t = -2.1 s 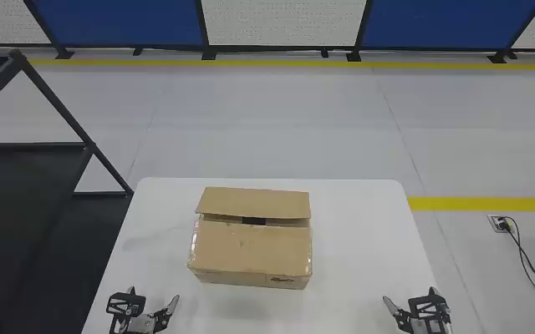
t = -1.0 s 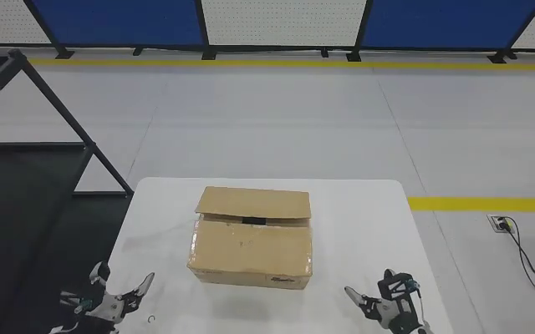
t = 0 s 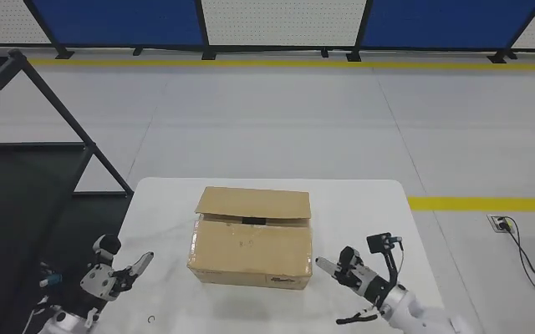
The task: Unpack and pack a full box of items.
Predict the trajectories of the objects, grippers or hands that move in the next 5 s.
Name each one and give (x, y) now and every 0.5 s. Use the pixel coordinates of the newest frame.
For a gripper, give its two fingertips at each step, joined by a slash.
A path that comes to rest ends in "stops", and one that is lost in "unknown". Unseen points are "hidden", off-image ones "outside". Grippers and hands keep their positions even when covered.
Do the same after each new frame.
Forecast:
robot's left gripper: (108, 236)/(153, 256) (122, 229)/(151, 252) (146, 230)/(167, 251) (148, 235)/(167, 256) (149, 234)/(167, 255) (156, 235)/(174, 257) (159, 234)/(178, 255) (159, 232)/(178, 252) (145, 231)/(164, 248) (140, 231)/(157, 247) (140, 234)/(158, 250)
robot's right gripper: (316, 261)/(345, 253) (314, 244)/(333, 247) (311, 239)/(317, 243) (309, 231)/(310, 237) (326, 253)/(309, 251) (319, 322)/(304, 297) outside/(293, 316) outside/(296, 305) (306, 229)/(303, 240) (298, 222)/(302, 236) (299, 197)/(297, 218)

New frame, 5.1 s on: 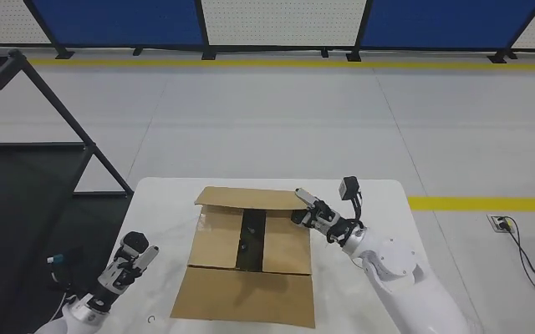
robot's left gripper: (138, 234)/(156, 250) (134, 238)/(151, 253) (135, 238)/(153, 254) (125, 242)/(142, 255) (125, 242)/(142, 255) (126, 242)/(145, 254) (115, 241)/(135, 250) (111, 246)/(132, 254) (142, 249)/(164, 260) (158, 250)/(183, 268) (161, 245)/(193, 266)
robot's right gripper: (298, 190)/(295, 213) (296, 169)/(291, 195) (302, 152)/(292, 182) (294, 147)/(294, 180) (291, 149)/(294, 182) (292, 141)/(285, 171) (245, 194)/(255, 220) (232, 206)/(247, 234) (231, 198)/(238, 228) (221, 192)/(220, 224) (196, 192)/(200, 224)

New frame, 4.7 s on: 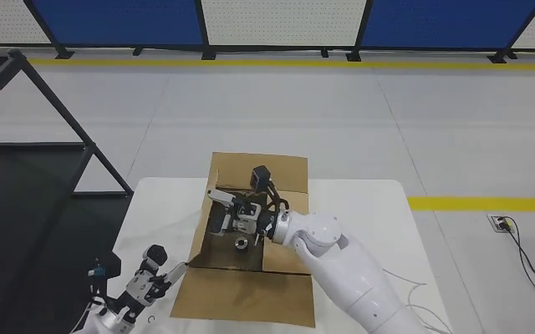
robot's left gripper: (158, 247)/(186, 266) (158, 241)/(193, 259) (152, 239)/(188, 250) (133, 242)/(168, 245) (115, 249)/(151, 243) (126, 259)/(162, 254) (128, 262)/(165, 258) (113, 251)/(148, 246) (96, 243)/(131, 242) (116, 215)/(125, 229) (212, 212)/(220, 226)
robot's right gripper: (212, 191)/(212, 222) (187, 196)/(194, 227) (186, 195)/(192, 224) (225, 175)/(221, 203) (256, 177)/(247, 205) (262, 176)/(252, 204) (267, 176)/(256, 203) (270, 174)/(258, 202) (277, 171)/(264, 199) (311, 182)/(288, 205) (360, 218)/(330, 232)

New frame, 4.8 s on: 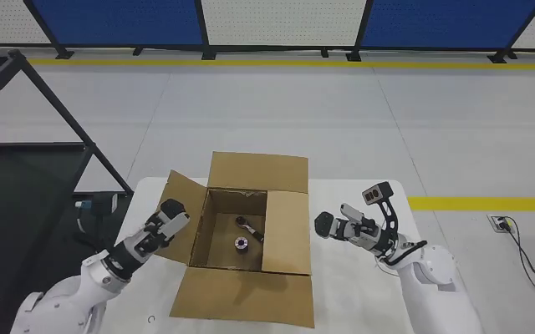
robot's left gripper: (179, 205)/(185, 217) (214, 213)/(223, 227) (243, 247)/(257, 244) (266, 242)/(285, 235) (287, 214)/(306, 211) (320, 221)/(346, 218) (323, 219)/(347, 213) (298, 184)/(307, 182) (190, 181)/(181, 191) (126, 193)/(103, 201) (118, 193)/(92, 202)
robot's right gripper: (344, 206)/(315, 222) (361, 220)/(332, 234) (360, 243)/(330, 250) (368, 268)/(338, 267) (363, 266)/(333, 259) (382, 284)/(347, 267) (354, 270)/(339, 261) (349, 252)/(343, 254) (344, 240)/(343, 248) (343, 239)/(343, 250) (341, 243)/(342, 253)

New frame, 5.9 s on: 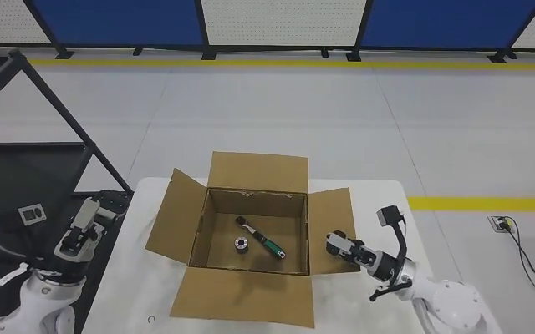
silver metal cylinder: (242, 245) (242, 245) (242, 245) (242, 245) hidden hidden hidden hidden (242, 245) (239, 234) (237, 221)
robot's left gripper: (117, 193)/(91, 202) (75, 200)/(36, 208) (75, 201)/(35, 209) (75, 208)/(33, 216) (66, 218)/(19, 227) (76, 219)/(30, 227) (83, 224)/(37, 231) (81, 225)/(35, 232) (83, 224)/(38, 230) (92, 222)/(51, 228) (109, 221)/(73, 225)
robot's right gripper: (329, 237)/(330, 239) (268, 222)/(286, 222) (267, 221)/(285, 222) (221, 254)/(259, 224) (212, 247)/(251, 218) (219, 252)/(258, 224) (220, 256)/(257, 229) (223, 255)/(253, 235) (233, 250)/(245, 242) (234, 235)/(242, 230) (230, 216)/(238, 212)

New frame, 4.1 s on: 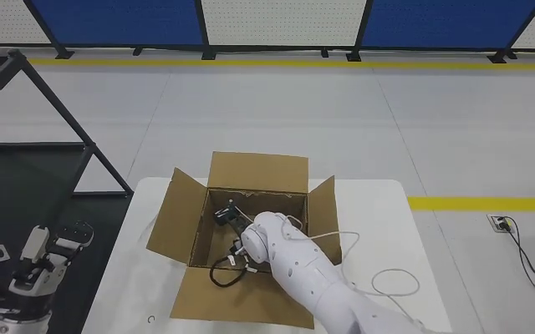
silver metal cylinder: (242, 245) (239, 231) (236, 218) (249, 212) (273, 210) (296, 207) (357, 227) (383, 260) (383, 273) stops
robot's left gripper: (82, 224)/(38, 230) (96, 222)/(56, 227) (111, 221)/(76, 224) (116, 221)/(84, 224) (119, 222)/(89, 224) (124, 225)/(96, 227) (138, 223)/(110, 226) (140, 222)/(108, 227) (136, 224)/(104, 229) (135, 225)/(101, 231) (124, 220)/(88, 227)
robot's right gripper: (235, 248)/(243, 243) (232, 230)/(240, 226) (229, 215)/(237, 210) (244, 227)/(253, 221) (249, 231)/(258, 224) (275, 213)/(285, 207) (367, 220)/(379, 219) (381, 261)/(391, 263) (379, 273)/(389, 276) (368, 271)/(394, 277) (349, 220)/(398, 217)

